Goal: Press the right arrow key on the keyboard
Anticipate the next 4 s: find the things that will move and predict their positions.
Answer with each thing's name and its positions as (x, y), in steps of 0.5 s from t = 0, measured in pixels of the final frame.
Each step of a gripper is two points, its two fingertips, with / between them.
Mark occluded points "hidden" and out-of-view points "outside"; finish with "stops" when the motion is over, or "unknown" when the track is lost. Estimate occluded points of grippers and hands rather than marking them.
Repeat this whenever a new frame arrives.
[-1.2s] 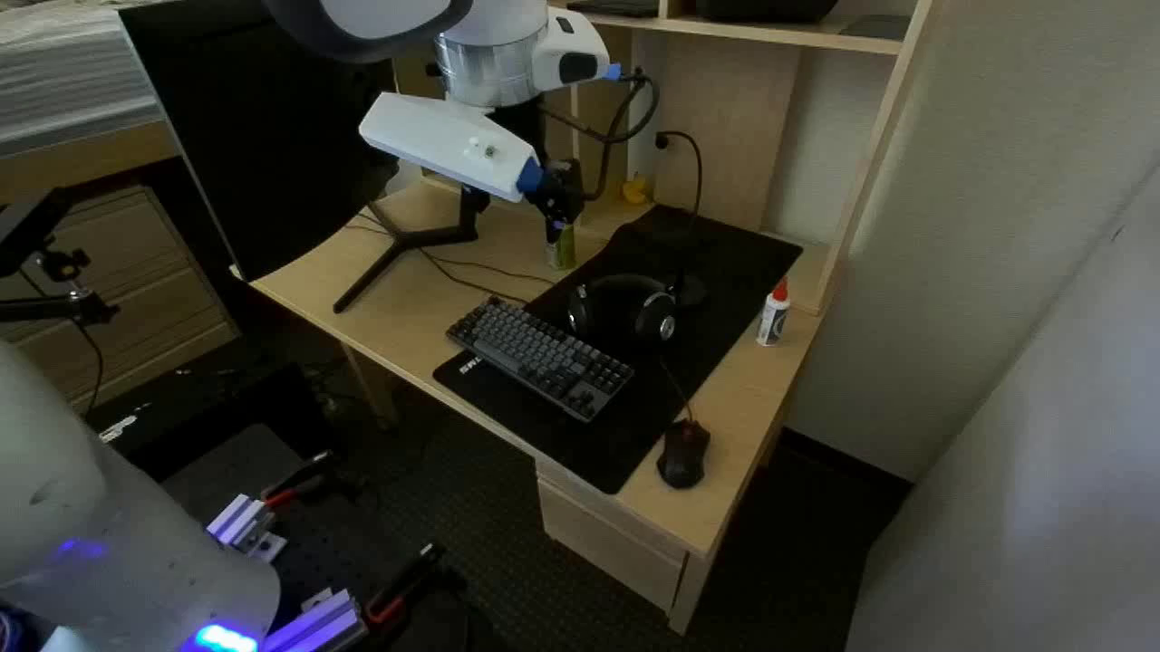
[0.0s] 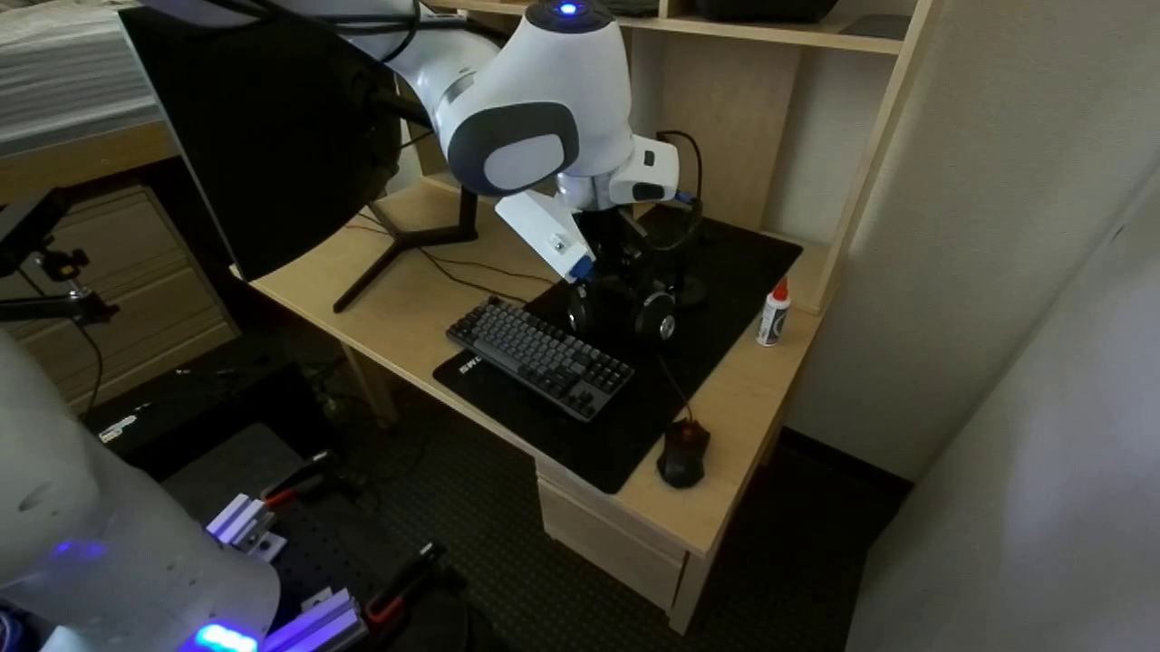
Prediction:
gripper: (634, 296)/(595, 261) (614, 395)/(577, 354) (610, 416)/(575, 374) (606, 453)/(576, 411) (602, 443)/(576, 402) (602, 448)/(577, 407) (614, 451)/(592, 409) stops

